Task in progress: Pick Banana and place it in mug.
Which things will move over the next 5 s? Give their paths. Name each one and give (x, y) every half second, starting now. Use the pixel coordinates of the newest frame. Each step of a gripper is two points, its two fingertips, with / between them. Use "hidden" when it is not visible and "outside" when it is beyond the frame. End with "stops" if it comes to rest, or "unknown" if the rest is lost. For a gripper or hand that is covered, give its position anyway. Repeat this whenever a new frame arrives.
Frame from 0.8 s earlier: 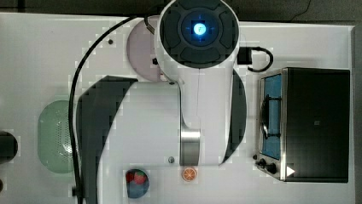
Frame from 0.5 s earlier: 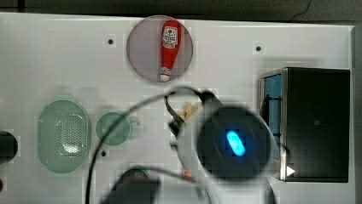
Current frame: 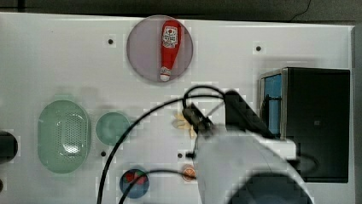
peeled yellow toy banana: (187, 120) hidden hidden hidden hidden hidden hidden hidden (150, 119) (117, 128) (116, 127)
gripper: (223, 147)/(197, 116) (207, 134)/(185, 117) (200, 129)/(180, 117) (194, 132)/(175, 122) (195, 127)/(184, 121) (194, 123)/(185, 118) (199, 133)/(188, 126) (198, 129)/(184, 121) (130, 148)/(117, 139) (95, 139)/(85, 130) (113, 145)/(101, 132)

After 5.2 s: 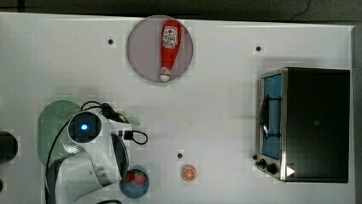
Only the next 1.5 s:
gripper: (118, 147)/(103, 129) (116, 133)/(99, 112) (148, 123)/(130, 91) (231, 132)/(213, 92)

